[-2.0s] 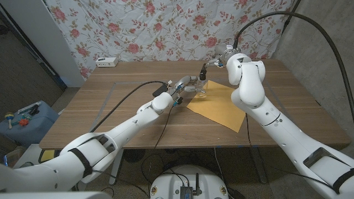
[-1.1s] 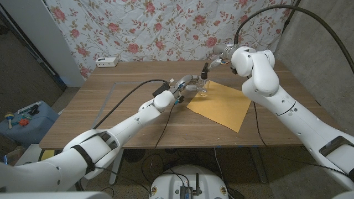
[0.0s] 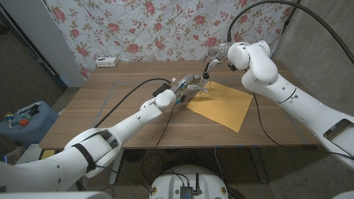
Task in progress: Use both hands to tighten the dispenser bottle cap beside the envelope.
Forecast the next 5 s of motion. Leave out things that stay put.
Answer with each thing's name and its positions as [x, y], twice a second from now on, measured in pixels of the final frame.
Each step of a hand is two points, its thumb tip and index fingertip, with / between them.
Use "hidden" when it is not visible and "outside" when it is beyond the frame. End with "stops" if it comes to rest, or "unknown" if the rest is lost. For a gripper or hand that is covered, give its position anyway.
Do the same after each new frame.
right hand: [207, 73]/[202, 61] [208, 73]/[204, 63] [207, 74]/[204, 65] [206, 76]/[205, 67] [203, 77]/[205, 68] [203, 75]/[207, 68] [202, 74]/[210, 67] [201, 72]/[210, 68] [201, 71]/[210, 69] [201, 69]/[209, 71] [201, 69]/[209, 71]

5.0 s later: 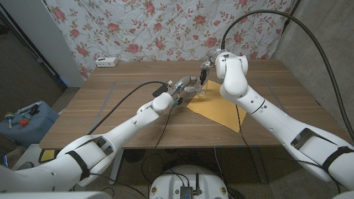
right hand: [201, 69]/[209, 71] [200, 68]/[209, 71] [199, 66]/[209, 69] [201, 64]/[211, 66] [207, 67]/[214, 60] [210, 70]/[211, 59] [210, 72]/[207, 61] [209, 74]/[203, 63] [208, 76]/[201, 65] [205, 80]/[200, 67] [204, 80]/[200, 68]

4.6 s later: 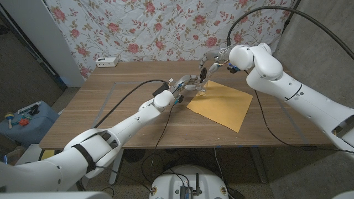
right hand: [205, 81]/[200, 67] [204, 80]/[201, 68] [203, 78]/[201, 69] [202, 77]/[202, 67] [200, 76]/[204, 66] [197, 76]/[205, 66] [196, 75]/[206, 66] [194, 74]/[206, 66] [194, 72]/[206, 67] [195, 70]/[206, 69] [195, 68]/[206, 70]

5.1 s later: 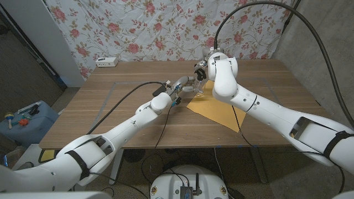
right hand: [195, 68]/[206, 71] [196, 66]/[206, 72] [198, 65]/[206, 73] [199, 64]/[206, 73] [197, 63]/[206, 71] [196, 62]/[207, 68] [196, 62]/[209, 64] [201, 66]/[211, 57] [206, 70]/[209, 57] [207, 70]/[205, 58] [207, 71]/[202, 59]

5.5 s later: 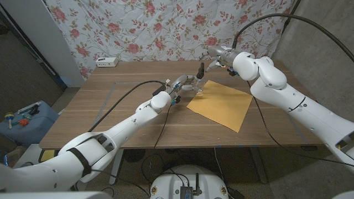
right hand: [206, 72]/[199, 59] [205, 73]/[197, 61] [205, 74]/[198, 63] [204, 74]/[198, 64] [202, 74]/[198, 65] [199, 74]/[199, 66] [197, 73]/[200, 66] [197, 72]/[201, 65] [196, 70]/[203, 63] stops

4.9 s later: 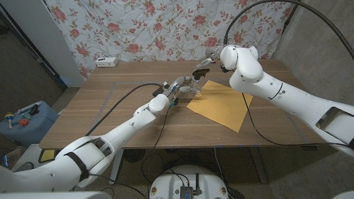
right hand: [195, 69]/[203, 62] [195, 70]/[202, 61] [196, 72]/[201, 63] [197, 75]/[203, 65] [199, 77]/[205, 67] [199, 77]/[206, 67] [198, 76]/[207, 67] [196, 75]/[206, 68] [194, 74]/[205, 69] [194, 73]/[204, 70] [194, 72]/[204, 72]

